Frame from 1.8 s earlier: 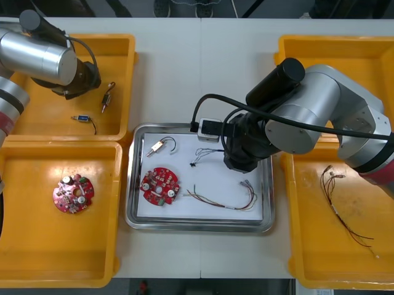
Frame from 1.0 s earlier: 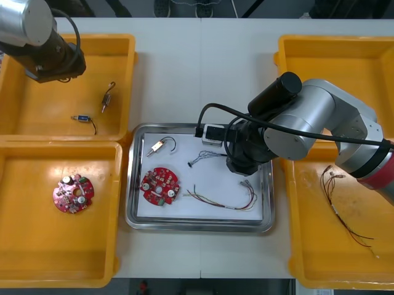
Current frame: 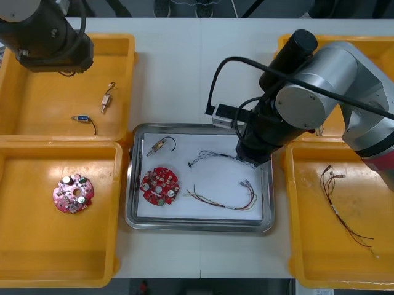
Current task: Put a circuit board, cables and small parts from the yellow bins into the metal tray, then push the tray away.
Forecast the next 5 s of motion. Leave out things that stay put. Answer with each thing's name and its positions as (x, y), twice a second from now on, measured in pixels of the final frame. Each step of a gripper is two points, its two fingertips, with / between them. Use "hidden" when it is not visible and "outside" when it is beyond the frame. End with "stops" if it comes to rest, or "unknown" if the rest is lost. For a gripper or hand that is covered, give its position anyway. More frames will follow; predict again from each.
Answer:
small blue solenoid: (70, 63) (103, 67) hidden hidden hidden hidden hidden (176, 156) stops
left gripper: (70, 63)/(76, 60) (103, 66)/(110, 64) (131, 98)/(138, 96) (160, 129)/(166, 127) (176, 150)/(183, 148) (175, 154)/(182, 153) (173, 157)/(184, 154) (165, 154)/(180, 149) (134, 120)/(151, 115) (98, 100)/(117, 94) (52, 93)/(70, 87)
right gripper: (248, 144)/(243, 158) (262, 135)/(255, 150) (288, 127)/(281, 142) (314, 119)/(307, 134) (344, 124)/(337, 140) (369, 133)/(362, 148) (380, 133)/(373, 148) (383, 133)/(376, 148) (388, 132)/(382, 147) (388, 132)/(382, 147) (380, 133)/(373, 149)

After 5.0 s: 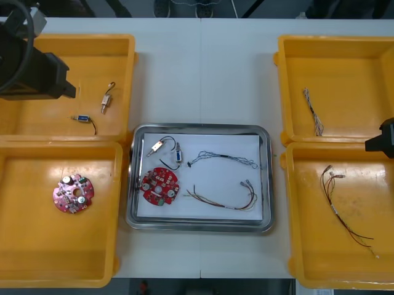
gray wire bundle: (222, 159) (222, 159) (222, 159) (222, 159) (222, 159) (222, 159) (222, 159) (222, 159) (221, 157) (216, 151) (216, 135)
small blue solenoid: (176, 156) (176, 156) (176, 156) (176, 156) (176, 156) (176, 156) (176, 156) (176, 156) (174, 154) (170, 149) (171, 134)
metal tray with white liner: (200, 178) (200, 178) (200, 178) (200, 178) (200, 178) (200, 178) (200, 178) (200, 178) (199, 175) (195, 169) (196, 152)
round red circuit board: (160, 186) (160, 186) (160, 186) (160, 186) (160, 186) (160, 186) (160, 186) (160, 186) (158, 184) (154, 178) (156, 163)
small yellow solenoid: (159, 146) (159, 146) (159, 146) (159, 146) (159, 146) (159, 146) (159, 146) (159, 146) (158, 144) (154, 139) (155, 125)
multicolored cable: (223, 199) (223, 199) (223, 199) (223, 199) hidden hidden hidden hidden (222, 196) (217, 190) (219, 172)
left gripper: (52, 93)/(70, 87) (27, 118)/(45, 113) (17, 134)/(35, 130) (9, 134)/(28, 130) stops
right gripper: (380, 133)/(373, 149) (339, 137)/(331, 153) (292, 156)/(284, 172) (246, 185)/(240, 201) (225, 206)/(222, 222) (211, 218)/(210, 233) (204, 223)/(203, 238) (200, 225)/(200, 239) (198, 223)/(198, 236) (196, 217)/(196, 230) (198, 199)/(198, 211)

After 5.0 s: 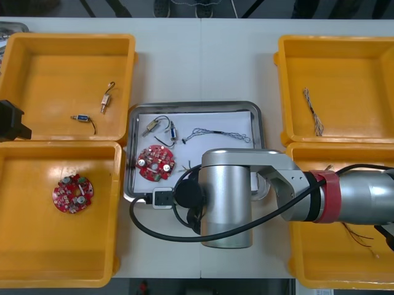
gray wire bundle: (216, 135) (222, 121) (225, 105) (224, 90) (224, 77) (226, 66) (228, 55) (232, 52) (232, 52) (230, 50) hidden
small blue solenoid: (171, 134) (178, 119) (182, 102) (181, 88) (182, 75) (184, 63) (187, 53) (193, 47) (193, 47) (190, 45) (190, 45)
metal tray with white liner: (196, 152) (201, 136) (203, 118) (203, 102) (203, 88) (205, 76) (207, 65) (210, 60) stops
round red circuit board: (156, 163) (162, 146) (166, 128) (167, 113) (168, 99) (171, 87) (174, 76) (177, 68) stops
small yellow solenoid: (155, 125) (162, 110) (166, 93) (165, 80) (167, 68) (170, 56) (173, 45) (179, 38) stops
multicolored cable: (219, 172) (224, 157) (227, 139) (226, 121) (227, 107) (228, 95) (230, 85) (230, 81) stops
right gripper: (198, 199)/(198, 211) (198, 180)/(197, 192) (196, 161)/(196, 172) (198, 143)/(197, 154) (199, 128)/(198, 139) (200, 115)/(198, 125) (201, 103)/(199, 112) (199, 96)/(196, 106) (199, 96)/(196, 106) (198, 96)/(195, 106) (188, 94)/(185, 104)

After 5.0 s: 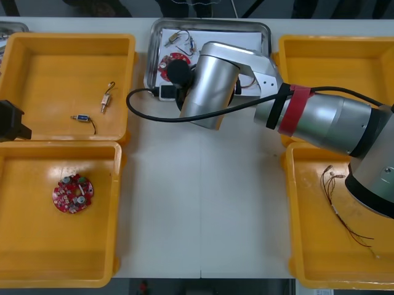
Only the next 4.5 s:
right gripper: (188, 94)/(185, 104) (214, 103)/(208, 114) (239, 112)/(231, 124) (276, 102)/(269, 114) (314, 104)/(307, 118) (352, 125)/(345, 139) (383, 143)/(376, 158) (383, 150)/(376, 164) (382, 154)/(376, 168) (382, 154)/(376, 168)

